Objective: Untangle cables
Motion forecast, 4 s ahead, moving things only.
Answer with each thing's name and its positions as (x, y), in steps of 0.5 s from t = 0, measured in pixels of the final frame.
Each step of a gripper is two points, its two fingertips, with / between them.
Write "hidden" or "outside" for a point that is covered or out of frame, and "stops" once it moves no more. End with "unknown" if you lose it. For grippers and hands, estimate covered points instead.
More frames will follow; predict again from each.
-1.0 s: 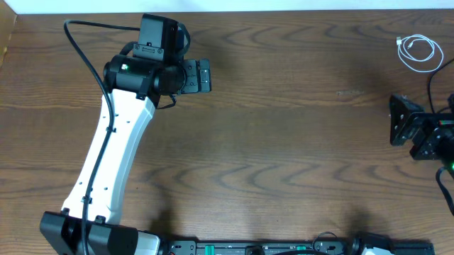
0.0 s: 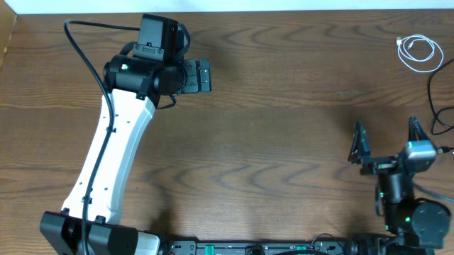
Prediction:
robot's left gripper: (173, 78)/(209, 77) (173, 78)/(209, 77) (173, 78)/(209, 77) (157, 108)/(195, 107) (138, 134)/(176, 132) (116, 141)/(153, 133) (122, 147)/(157, 140) stops
robot's right gripper: (358, 123)/(406, 119) (347, 136)/(390, 134) (344, 142)/(384, 141) stops

